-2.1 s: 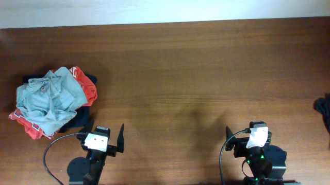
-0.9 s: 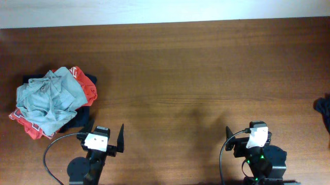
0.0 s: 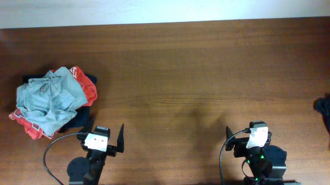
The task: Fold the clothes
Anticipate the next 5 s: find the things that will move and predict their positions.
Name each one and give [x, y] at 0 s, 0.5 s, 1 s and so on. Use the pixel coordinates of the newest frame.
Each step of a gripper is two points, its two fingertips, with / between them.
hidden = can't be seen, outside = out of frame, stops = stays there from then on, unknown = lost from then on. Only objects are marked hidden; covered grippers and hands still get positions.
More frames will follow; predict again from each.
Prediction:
dark T-shirt with white logo: [325, 110] [325, 110] [325, 110] [325, 110] [325, 110] [325, 110] [325, 110] [325, 110] [325, 110] [325, 110] [285, 94]
robot's left gripper: [89, 122]/[118, 127] [89, 122]/[118, 127] [84, 122]/[114, 125] [79, 111]/[112, 115] [87, 73]/[117, 77] [101, 82]/[126, 83] [103, 82]/[127, 83] [104, 82]/[128, 83] stops
robot's right gripper: [227, 128]/[252, 125] [226, 128]/[251, 125] [221, 128]/[245, 121] [222, 122]/[247, 111] [231, 95]/[257, 94] [288, 90]/[307, 110] outside outside outside outside [293, 55]/[293, 55]

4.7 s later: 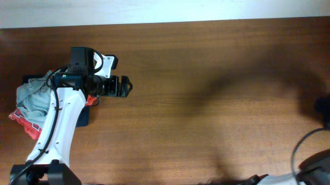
dark T-shirt with white logo: [325, 110] [265, 86] [256, 83] [274, 90] [227, 96] [220, 95] [218, 95] [218, 94] [219, 93] [218, 93] [213, 95]
robot's left gripper: [104, 84]/[128, 85] [104, 83]/[128, 84] [102, 76]/[127, 77] [101, 75]/[127, 78] [93, 66]/[120, 69] [95, 65]/[123, 70] [101, 66]/[128, 71] [101, 66]/[128, 71] [101, 65]/[128, 70] [102, 64]/[129, 70] [136, 57]/[157, 73]
robot's right gripper: outside [261, 59]/[261, 59] [238, 67]/[238, 67] [315, 51]/[316, 51] [197, 63]/[208, 61] [210, 66]/[228, 66] [200, 88]/[216, 90] [202, 86]/[202, 86] [204, 60]/[204, 60] [200, 60]/[200, 60] [192, 66]/[192, 66]

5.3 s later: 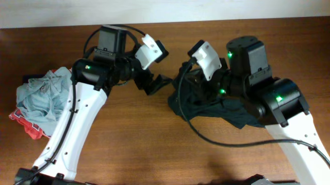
dark T-shirt with white logo: [211, 98] [207, 100] [205, 101] [195, 99] [182, 96] [177, 95] [177, 95] [177, 95] [177, 90] [179, 85] [180, 80]
robot's left gripper: [156, 56]/[172, 80] [178, 71]/[181, 91] [181, 82]/[181, 82] [165, 65]/[165, 65] [144, 54]/[144, 54] [140, 54]/[140, 54] [140, 54]/[140, 54] [140, 52]/[140, 52] [139, 45]/[139, 45] [128, 41]/[128, 41] [118, 49]/[118, 49]
robot's right gripper: [186, 77]/[186, 77] [188, 83]/[188, 83] [188, 84]/[188, 83] [202, 78]/[204, 77] [217, 75]/[225, 73] [215, 81]/[228, 83] [185, 82]/[197, 86] [177, 87]/[188, 80] [183, 81]/[183, 80] [214, 55]/[214, 55] [255, 55]/[255, 55]

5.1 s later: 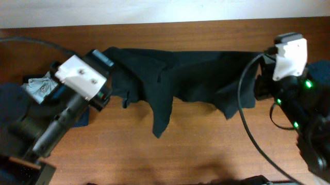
dark T-shirt with white logo: [180, 79] [181, 87] [181, 98] [181, 101] [181, 101] [182, 100] [183, 97] [186, 94] [191, 92] stops
robot's left gripper: [115, 53]/[115, 53] [114, 39]/[114, 39] [106, 30]/[129, 39] [104, 44]/[129, 55] [107, 46]/[131, 56] [107, 46]/[131, 56] [107, 46]/[131, 56] [107, 45]/[131, 56] [107, 44]/[132, 55] [137, 46]/[151, 55] [158, 58]/[167, 65]
robot's right gripper: [260, 57]/[261, 57] [253, 62]/[253, 62] [227, 57]/[249, 53] [223, 75]/[242, 74] [213, 89]/[226, 87] [219, 91]/[219, 91] [229, 73]/[231, 72] [240, 63]/[240, 63] [251, 56]/[269, 57] [230, 71]/[244, 74] [211, 78]/[224, 79]

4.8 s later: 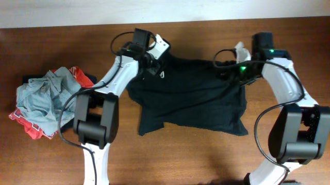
robot's left gripper: [151, 55]/[163, 64] [160, 60]/[163, 62] [161, 43]/[161, 43] [139, 27]/[159, 37] [143, 63]/[151, 68] [139, 72]/[144, 75] [129, 73]/[137, 76] [132, 104]/[144, 107] [130, 104]/[143, 107] [127, 104]/[140, 106] [126, 102]/[142, 104]
robot's right gripper: [216, 75]/[230, 78] [212, 79]/[225, 81] [214, 81]/[228, 82] [215, 84]/[229, 85] [225, 97]/[239, 100] [224, 99]/[238, 102] [246, 99]/[268, 105] [226, 119]/[243, 125] [231, 129]/[231, 129] [250, 141]/[250, 141] [262, 144]/[262, 144]

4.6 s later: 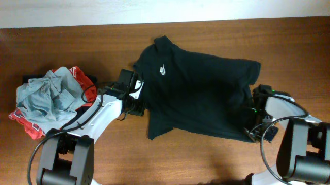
dark T-shirt with white logo: [195, 92] [195, 92] [195, 91] [193, 89] [189, 88] stops
robot's left gripper: [127, 104]/[140, 106] [127, 101]/[143, 104] [137, 99]/[137, 99] [112, 93]/[112, 93] [103, 93]/[116, 94] [108, 87]/[119, 88] [118, 107]/[134, 110] [130, 119]/[144, 121] [135, 119]/[135, 119] [128, 105]/[128, 105] [124, 95]/[125, 96]
robot's right gripper: [256, 142]/[256, 142] [262, 144]/[262, 144] [262, 143]/[262, 143] [262, 143]/[262, 143] [257, 139]/[257, 139] [241, 108]/[253, 112] [237, 110]/[251, 114] [224, 112]/[236, 116] [224, 113]/[237, 116] [224, 121]/[235, 125] [219, 124]/[230, 127]

